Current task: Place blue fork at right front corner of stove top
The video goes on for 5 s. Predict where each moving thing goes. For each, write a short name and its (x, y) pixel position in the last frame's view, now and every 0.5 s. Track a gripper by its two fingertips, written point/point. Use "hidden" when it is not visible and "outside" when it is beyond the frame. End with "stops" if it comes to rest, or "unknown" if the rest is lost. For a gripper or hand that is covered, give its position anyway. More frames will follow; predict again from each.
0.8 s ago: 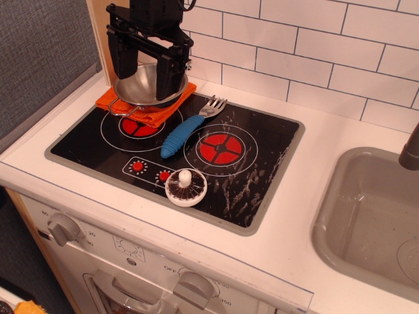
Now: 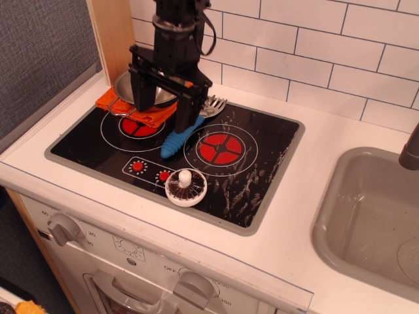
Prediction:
blue-handled fork: (191, 127) (191, 127) (191, 127) (191, 127) (197, 116) (147, 101) (83, 106) (65, 128) (55, 141) stops
black robot gripper: (144, 109)/(183, 131) (157, 116)/(195, 138) (162, 126)/(200, 143) (165, 135)/(189, 147) (171, 130)/(188, 139) (113, 115)/(132, 125) (45, 120)/(65, 130) (29, 141)/(48, 151) (22, 154)/(41, 164) (21, 134)/(48, 149) (16, 115)/(53, 134)

